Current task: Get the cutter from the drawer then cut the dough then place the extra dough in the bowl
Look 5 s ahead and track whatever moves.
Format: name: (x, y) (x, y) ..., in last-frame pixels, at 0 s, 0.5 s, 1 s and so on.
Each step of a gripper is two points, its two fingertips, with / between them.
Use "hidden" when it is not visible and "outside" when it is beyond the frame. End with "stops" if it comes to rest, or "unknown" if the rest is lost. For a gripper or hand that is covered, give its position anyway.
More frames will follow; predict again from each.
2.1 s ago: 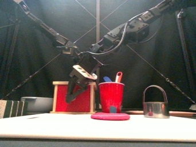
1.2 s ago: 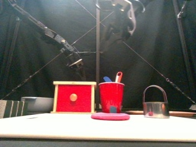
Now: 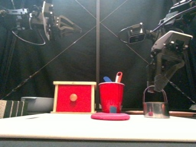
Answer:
small metal cutter with handle: (156, 106) (156, 105) (154, 103) (128, 94) (113, 96) (111, 98) (110, 101) stops
robot's left gripper: (77, 31)/(78, 27) (70, 31)/(69, 27) (68, 36)/(67, 32) (65, 44)/(64, 40) (63, 48)/(62, 44) (62, 48)/(62, 45) (62, 49)/(62, 45) (62, 49)/(61, 46) (62, 49)/(61, 46) (65, 39)/(62, 30) (82, 49)/(80, 38)
robot's right gripper: (157, 82)/(150, 86) (156, 86)/(149, 87) (150, 85)/(147, 86) (122, 73)/(121, 74) (110, 74)/(109, 76) (108, 75)/(107, 76) (108, 77)/(107, 79) (106, 78)/(106, 79) (105, 72)/(104, 75) (104, 42)/(102, 53) (123, 40)/(116, 58)

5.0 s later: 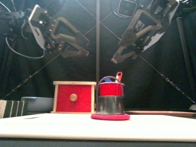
robot's left gripper: (81, 48)/(78, 37) (93, 54)/(94, 43) (90, 51)/(93, 40) (88, 56)/(90, 47) (91, 72)/(93, 67) (93, 78)/(96, 74) (94, 80)/(96, 76) (94, 81)/(96, 77) (93, 82)/(94, 79) (93, 84)/(93, 83) (91, 91)/(90, 90)
robot's right gripper: (122, 39)/(115, 57) (134, 48)/(123, 62) (121, 49)/(114, 63) (123, 49)/(119, 59) (121, 62)/(117, 71) (120, 69)/(117, 77) (121, 78)/(119, 86) (123, 79)/(119, 86) (120, 80)/(118, 86) (118, 81)/(116, 86) (120, 85)/(118, 90)

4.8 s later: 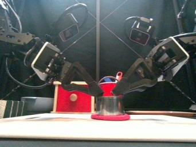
small metal cutter with handle: (110, 101) (110, 102) (110, 102) (110, 103) (110, 104) (110, 104) stops
robot's left gripper: (92, 88)/(92, 87) (90, 91)/(90, 90) (88, 96)/(86, 96) (87, 100)/(84, 100) (88, 103)/(85, 103) (86, 107)/(83, 108) (85, 110)/(83, 110) (85, 110)/(83, 110) (84, 109)/(81, 110) stops
robot's right gripper: (118, 81)/(116, 86) (121, 90)/(120, 92) (130, 98)/(128, 100) (140, 106)/(136, 108) (142, 109)/(138, 110) (141, 110)/(138, 112) (142, 113)/(139, 114) (143, 115)/(140, 117) (146, 119)/(142, 120) (146, 119)/(142, 120) (144, 119)/(140, 120)

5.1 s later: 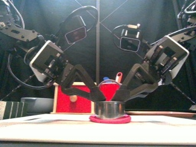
small metal cutter with handle: (110, 105) (110, 105) (108, 104) (109, 103) (110, 103) (112, 104) (114, 104) (115, 104) stops
pink dough disc: (110, 119) (110, 119) (108, 118) (109, 117) (109, 117) (111, 117) (113, 117) (114, 117) stops
robot's left gripper: (84, 110)/(80, 111) (84, 110)/(80, 111) (85, 101)/(83, 100) (88, 95)/(87, 91) (89, 84)/(88, 77) (85, 82)/(83, 76) (80, 99)/(78, 98) (88, 95)/(88, 94) (88, 102)/(88, 102) (89, 107)/(89, 107) (88, 108)/(89, 109)
robot's right gripper: (142, 118)/(139, 120) (140, 118)/(137, 119) (138, 113)/(134, 115) (139, 104)/(131, 110) (132, 95)/(124, 104) (123, 82)/(117, 92) (119, 74)/(112, 85) (126, 77)/(115, 87) (124, 76)/(113, 85) (121, 74)/(111, 84) (121, 77)/(112, 85)

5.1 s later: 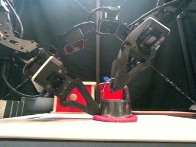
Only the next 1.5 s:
robot's right gripper: (121, 78)/(113, 85) (118, 75)/(112, 81) (117, 78)/(113, 81) (117, 68)/(113, 72)

